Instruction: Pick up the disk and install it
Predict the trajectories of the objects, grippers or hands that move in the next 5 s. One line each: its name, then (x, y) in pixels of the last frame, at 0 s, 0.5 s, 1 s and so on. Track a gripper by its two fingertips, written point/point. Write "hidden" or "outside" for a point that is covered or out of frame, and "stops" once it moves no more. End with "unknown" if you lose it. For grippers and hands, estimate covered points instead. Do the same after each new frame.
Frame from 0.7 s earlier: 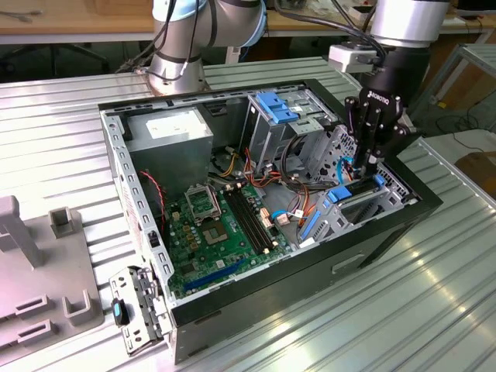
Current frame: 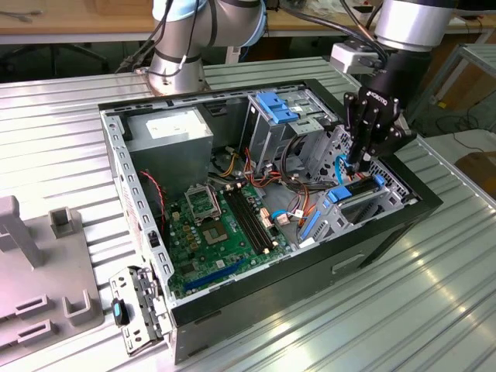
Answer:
gripper: (356, 162)/(364, 169) (358, 162)/(365, 169) (360, 163)/(365, 167) (363, 166)/(365, 168) (366, 170)/(368, 172) (368, 171)/(371, 174) stops

